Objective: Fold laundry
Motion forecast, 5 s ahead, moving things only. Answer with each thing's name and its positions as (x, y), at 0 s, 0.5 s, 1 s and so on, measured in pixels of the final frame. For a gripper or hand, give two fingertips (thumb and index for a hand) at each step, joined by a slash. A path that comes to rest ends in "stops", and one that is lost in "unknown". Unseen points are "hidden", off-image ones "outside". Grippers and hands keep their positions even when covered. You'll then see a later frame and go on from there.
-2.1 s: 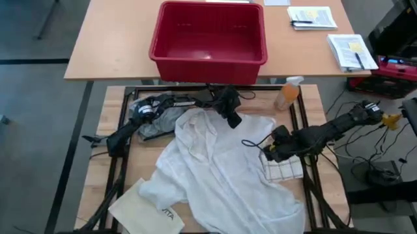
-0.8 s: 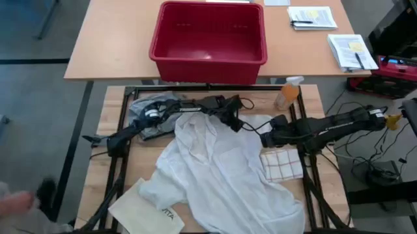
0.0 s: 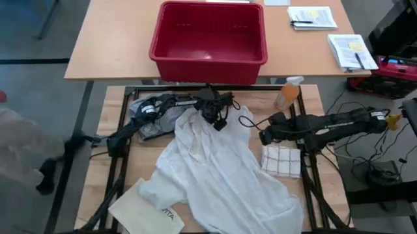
left gripper: (214, 121)/(217, 120) (214, 120)/(217, 119) (213, 119)/(216, 118) (211, 119)/(214, 118) (211, 119)/(214, 118) (211, 119)/(214, 118) (211, 118)/(214, 117) (211, 118)/(213, 117) (209, 117)/(212, 116) stops
right gripper: (263, 136)/(264, 132) (251, 120)/(249, 115) (247, 119)/(245, 116) (246, 118)/(245, 116) (246, 118)/(245, 115) (247, 116)/(246, 113) (248, 115)/(247, 113) (250, 117)/(249, 114) (252, 121)/(251, 118) (254, 125)/(253, 122) (260, 129)/(258, 127)
human hand: (5, 94)/(6, 99) (33, 82)/(31, 91) (15, 49)/(17, 55) (10, 47)/(13, 53) (10, 63)/(11, 70) outside outside outside outside outside outside

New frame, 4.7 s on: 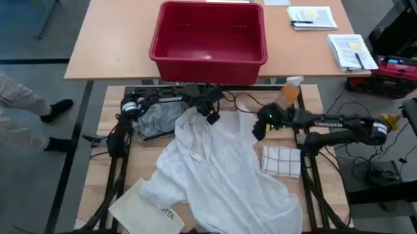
white button-up shirt: (221, 173) (221, 172) (222, 172) (223, 171) (223, 171) (223, 171) (223, 170) (226, 168) (228, 165) stops
left gripper: (207, 116)/(210, 114) (207, 116)/(210, 114) (208, 116)/(210, 114) (198, 111)/(202, 108) (188, 112)/(192, 108) (183, 119)/(185, 116) (182, 120)/(184, 117) (184, 121)/(186, 118) (187, 124)/(189, 121) (186, 131)/(189, 127) (183, 134)/(187, 130)
right gripper: (255, 127)/(254, 124) (263, 131)/(261, 128) (270, 135)/(268, 132) (255, 127)/(253, 124) (235, 120)/(234, 117) (227, 118)/(225, 116) (233, 114)/(232, 112) (248, 108)/(247, 105) (253, 103)/(250, 100) (243, 114)/(240, 110) (226, 125)/(224, 121)
human hand: outside outside outside outside (8, 107)/(6, 117) outside (9, 96)/(14, 101) outside outside outside (5, 128)/(8, 136)

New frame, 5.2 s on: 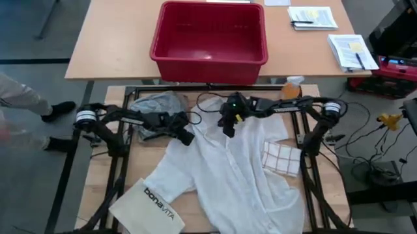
right gripper: (220, 126)/(218, 123) (210, 123)/(208, 120) (204, 123)/(202, 121) (202, 126)/(200, 123) (203, 129)/(201, 126) (200, 132)/(198, 128) (199, 131)/(197, 128) (202, 129)/(200, 127) (203, 128)/(201, 125) (208, 123)/(206, 120) (222, 121)/(220, 118)
human hand: (5, 128)/(8, 136) (3, 104)/(7, 110) (4, 96)/(7, 101) outside outside outside outside outside outside outside outside

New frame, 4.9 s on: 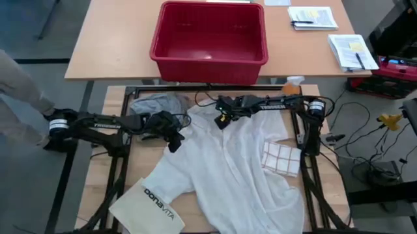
left gripper: (184, 140)/(185, 137) (184, 140)/(185, 137) (184, 140)/(185, 137) (184, 140)/(185, 137) (184, 140)/(185, 138) (184, 140)/(186, 138) (185, 140)/(186, 138) (191, 143)/(192, 140) (213, 135)/(215, 133) (243, 121)/(244, 119) (258, 114)/(259, 112)
right gripper: (222, 121)/(220, 118) (223, 122)/(220, 119) (217, 125)/(214, 121) (212, 125)/(209, 122) (209, 122)/(206, 119) (209, 120)/(206, 116) (210, 118)/(208, 114) (237, 131)/(235, 127) (253, 135)/(250, 131) (252, 134)/(250, 130) (254, 125)/(253, 122)
human hand: outside outside outside outside (3, 9)/(4, 18) (14, 21)/(15, 30) (31, 42)/(34, 49) (25, 52)/(23, 62) (28, 55)/(27, 65) (21, 59)/(20, 69) (18, 45)/(17, 54)

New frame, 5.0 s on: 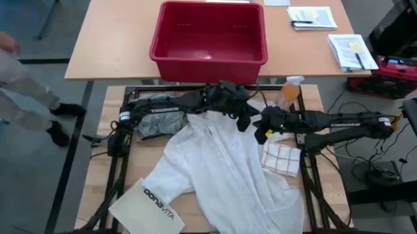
left gripper: (258, 114)/(259, 112) (257, 116)/(258, 113) (257, 115)/(259, 112) (263, 109)/(264, 105) (262, 108)/(264, 105) (254, 109)/(255, 106) (226, 115)/(229, 111) (201, 119)/(206, 114) (193, 113)/(201, 107) (195, 113)/(200, 109) (195, 114)/(199, 110)
right gripper: (254, 125)/(253, 122) (269, 130)/(268, 124) (268, 129)/(268, 122) (271, 126)/(270, 120) (271, 125)/(270, 121) (270, 122)/(269, 119) (268, 119)/(267, 116) (266, 117)/(265, 114) (263, 114)/(261, 112) (257, 115)/(256, 112) (244, 119)/(243, 116)
human hand: (18, 45)/(17, 54) (15, 66)/(12, 77) (7, 47)/(3, 54) (7, 35)/(3, 43) outside outside outside outside outside outside (27, 62)/(25, 72)

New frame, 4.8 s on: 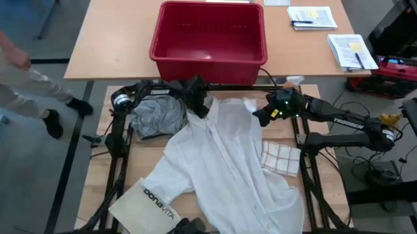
white button-up shirt: (225, 166) (223, 170) (220, 174) (219, 178) (218, 182) stops
left gripper: (195, 114)/(199, 110) (195, 114)/(199, 110) (195, 114)/(199, 110) (195, 114)/(199, 110) (195, 114)/(199, 110) (184, 115)/(189, 112) (170, 116)/(176, 113) (156, 117)/(163, 114) (159, 124)/(165, 120) (165, 131)/(171, 127) (169, 135)/(174, 131)
right gripper: (253, 115)/(252, 112) (230, 124)/(229, 121) (207, 132)/(206, 130) (186, 150)/(185, 147) (167, 172)/(165, 170) (165, 180)/(163, 178) (167, 185)/(165, 182) (170, 190)/(168, 187) (175, 189)/(171, 185) (181, 186)/(175, 181) (186, 185)/(179, 179)
human hand: (29, 60)/(27, 70) (24, 66)/(21, 76) (18, 72)/(14, 81) (16, 75)/(12, 84) (16, 75)/(12, 84) (18, 73)/(13, 82) (19, 70)/(15, 80) stops

